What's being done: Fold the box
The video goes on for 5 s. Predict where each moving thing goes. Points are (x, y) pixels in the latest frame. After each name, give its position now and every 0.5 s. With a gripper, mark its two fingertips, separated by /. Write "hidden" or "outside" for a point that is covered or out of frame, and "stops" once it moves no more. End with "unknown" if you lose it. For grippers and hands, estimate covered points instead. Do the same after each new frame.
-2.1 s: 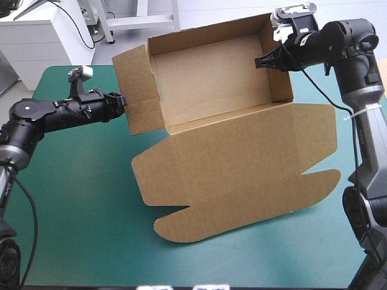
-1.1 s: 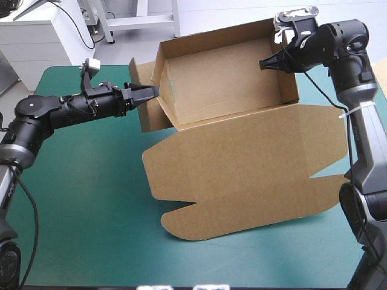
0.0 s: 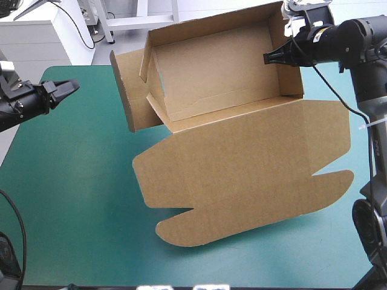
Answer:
brown cardboard box: (232, 129) (210, 131) (218, 136) (238, 136) (245, 135) (249, 135) (247, 133) (244, 132) (238, 131) (232, 130) (215, 143)
left gripper: (77, 82)/(79, 86) (92, 103)/(92, 106) (130, 114)/(131, 118) (158, 101)/(158, 105) (166, 99)/(167, 103) (172, 98)/(173, 102) (178, 96)/(178, 101) (177, 95)/(178, 100) (171, 94)/(172, 98) (165, 94)/(167, 97) (154, 91)/(158, 93)
right gripper: (278, 59)/(282, 59) (258, 60)/(262, 59) (260, 62)/(264, 61) (272, 62)/(275, 62) (276, 63)/(280, 62) (279, 63)/(283, 63) (279, 63)/(283, 63) (276, 64)/(280, 63) (271, 65)/(275, 64) (266, 65)/(270, 65) (261, 77)/(265, 77)

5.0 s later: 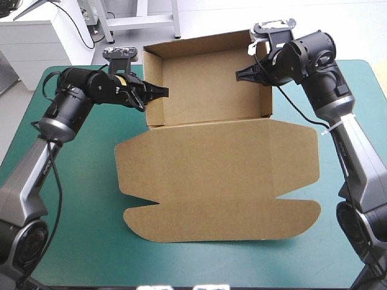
brown cardboard box: (214, 143) (206, 187) (205, 190) (204, 190) (203, 189) (203, 189) (204, 189) (203, 189) (229, 184) (326, 149) (333, 154)
left gripper: (154, 91)/(158, 92) (159, 125)/(163, 126) (160, 128)/(164, 129) (156, 125)/(164, 127) (139, 102)/(158, 103) (122, 87)/(141, 92) (107, 136)/(122, 152) (95, 184)/(105, 211) (92, 218)/(104, 249) (87, 218)/(100, 251) (87, 219)/(100, 252)
right gripper: (261, 77)/(265, 77) (258, 127)/(262, 127) (257, 136)/(261, 136) (254, 132)/(263, 132) (248, 111)/(268, 111) (243, 114)/(264, 116) (244, 127)/(265, 129) (247, 139)/(263, 141) (274, 132)/(278, 132) (386, 94)/(386, 95) outside

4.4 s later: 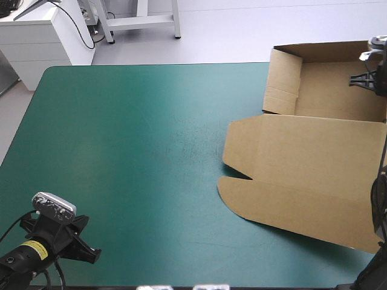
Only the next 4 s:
brown cardboard box: (325, 149) (332, 153) (338, 158) (342, 161) stops
left gripper: (87, 217)/(100, 251) (87, 218)/(100, 252) (87, 219)/(100, 253) (89, 219)/(102, 253) (95, 216)/(105, 250) (95, 214)/(103, 256) (89, 221)/(98, 272) (91, 225)/(98, 277) (91, 225)/(99, 277)
right gripper: (386, 94)/(386, 95) outside outside outside (357, 110)/(359, 124) (324, 153)/(310, 190) (330, 197)/(312, 245) (333, 214)/(312, 261) (338, 215)/(315, 259)

